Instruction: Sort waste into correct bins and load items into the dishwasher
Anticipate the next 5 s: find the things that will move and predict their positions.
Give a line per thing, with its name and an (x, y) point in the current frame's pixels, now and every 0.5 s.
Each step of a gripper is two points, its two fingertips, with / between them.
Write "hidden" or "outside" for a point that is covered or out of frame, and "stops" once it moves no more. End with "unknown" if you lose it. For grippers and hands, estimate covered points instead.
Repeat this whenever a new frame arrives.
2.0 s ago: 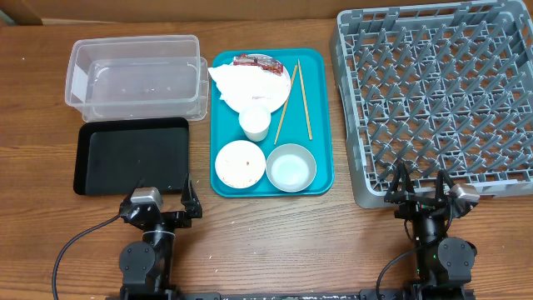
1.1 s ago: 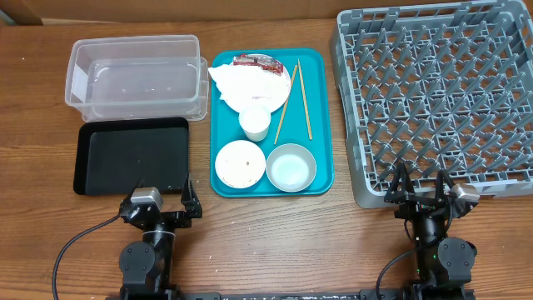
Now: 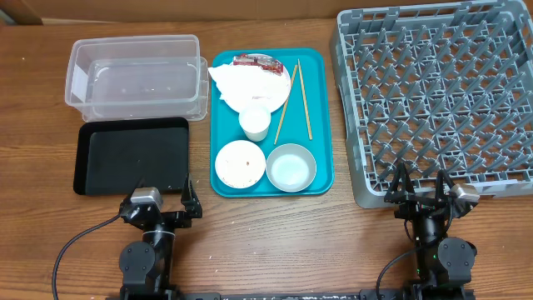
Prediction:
robot's left gripper: (145, 179)/(187, 174) (145, 179)/(187, 174) (145, 179)/(187, 174) (145, 179)/(187, 174) (145, 179)/(187, 174) (145, 179)/(187, 174) (143, 178)/(185, 173) (144, 169)/(190, 171) (144, 119)/(194, 127) (192, 38)/(237, 53) (234, 33)/(270, 48)
robot's right gripper: (401, 164)/(439, 170) (401, 164)/(440, 170) (401, 164)/(440, 170) (401, 164)/(439, 170) (401, 164)/(439, 170) (401, 164)/(440, 170) (401, 163)/(440, 169) (394, 164)/(435, 164) (402, 152)/(448, 148) (391, 123)/(435, 124) (369, 127)/(408, 132)

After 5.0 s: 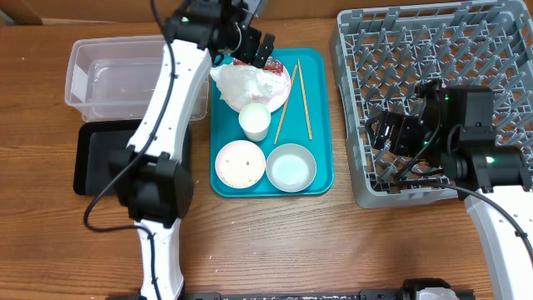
crumpled white napkin: (245, 85) (245, 85) (245, 80) (244, 75) (232, 69) (175, 65) (154, 76) (156, 85) stops
red snack wrapper: (258, 63) (258, 63) (259, 65) (259, 68) (260, 70) (259, 69) (258, 68) (258, 68) (258, 68) (260, 72) (229, 68)
robot's left gripper: (234, 33)/(270, 48) (245, 60)/(275, 78) (248, 72)/(269, 86) (255, 89)/(255, 89) (250, 54)/(250, 54) (181, 38)/(181, 38) (142, 46)/(177, 43) (209, 13)/(243, 25) (246, 46)/(273, 64) (249, 62)/(269, 76) (256, 80)/(257, 81)

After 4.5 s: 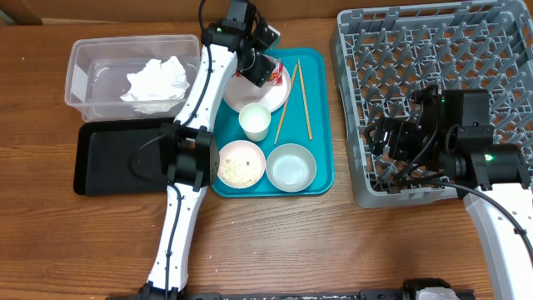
red snack wrapper: (260, 72) (229, 68) (199, 63) (187, 69) (187, 79) (187, 79) hidden (187, 79) stops
pale pink bowl: (240, 164) (240, 164) (240, 164) (240, 164) (240, 164) (240, 164) (240, 164) (240, 165) (239, 168) (222, 165) (182, 155)
robot's left gripper: (249, 62)/(269, 76) (256, 80)/(257, 81) (238, 73)/(238, 73) (163, 59)/(170, 58) (144, 65)/(184, 62) (131, 44)/(185, 48) (229, 135)/(261, 149) (254, 177)/(264, 185) (254, 187)/(255, 187) (252, 182)/(252, 182) (210, 148)/(210, 148)

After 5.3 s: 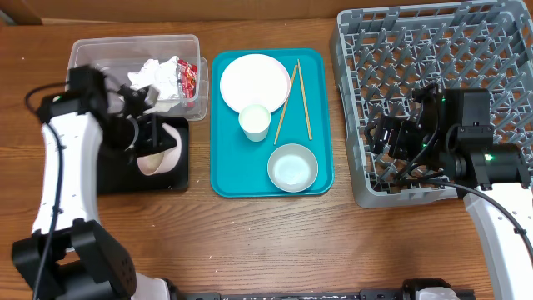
pale pink bowl: (158, 149) (141, 142) (149, 134) (140, 138) (142, 137) (184, 125) (211, 143) (232, 158) stops
white rice grains: (152, 160) (131, 163) (147, 164) stops
white cup: (255, 122) (255, 122) (255, 122) (255, 122) (255, 122) (255, 122) (255, 122) (255, 123) (254, 124) (253, 125) (265, 113)
robot's left gripper: (174, 143)/(174, 143) (142, 134)/(142, 134) (141, 126)/(141, 126) (123, 127)/(123, 127) (137, 132)/(137, 132) (211, 124)/(211, 124) (246, 158)/(246, 158) (235, 154)/(258, 161) (239, 116)/(263, 123) (241, 123)/(242, 124) (256, 110)/(256, 110)
robot's right gripper: (368, 134)/(405, 140) (368, 134)/(405, 140) (368, 135)/(405, 141) (368, 136)/(405, 141) (368, 136)/(405, 142) (368, 136)/(405, 141) (368, 136)/(405, 142) (367, 136)/(405, 142) (368, 134)/(405, 140) (368, 134)/(406, 140) (355, 117)/(387, 120)

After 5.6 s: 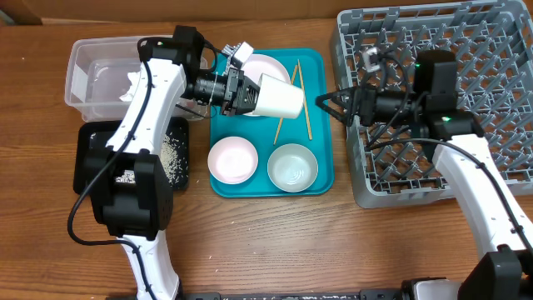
white cup: (278, 97) (287, 98) (295, 99) (350, 113) (397, 146) (395, 163) (388, 168) stops
robot's left gripper: (275, 102)/(275, 102) (294, 105)/(294, 105) (294, 104)/(296, 99) (250, 96)/(259, 91) (220, 87)/(241, 88) (214, 88)/(238, 89) (213, 87)/(237, 89) (202, 83)/(229, 86) (175, 85)/(206, 85) (171, 90)/(202, 89) (176, 96)/(214, 94)
robot's right gripper: (319, 103)/(332, 97) (298, 105)/(304, 97) (300, 102)/(306, 96) (352, 108)/(367, 117) (400, 148)/(426, 161) (390, 157)/(416, 168) (381, 156)/(416, 170) (380, 126)/(414, 138) (323, 123)/(358, 126) (304, 147)/(334, 147) (309, 166)/(328, 165)

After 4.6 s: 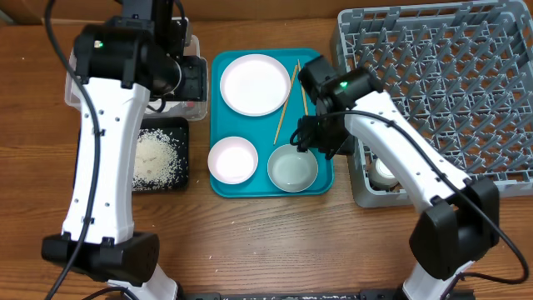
light grey bowl: (292, 167) (292, 167) hidden hidden hidden (389, 26) (395, 21) (387, 28) (371, 44) (363, 52) (363, 52)
robot's left gripper: (173, 89)/(204, 88) (174, 97)/(218, 95) stops
robot's right gripper: (306, 152)/(335, 152) (310, 168)/(327, 167) (321, 170)/(321, 170) (410, 37)/(410, 37) (431, 15)/(431, 15) (397, 35)/(397, 35) (401, 34)/(401, 34) (397, 39)/(397, 39) (356, 61)/(376, 53) (299, 74)/(325, 71) (249, 147)/(270, 148)

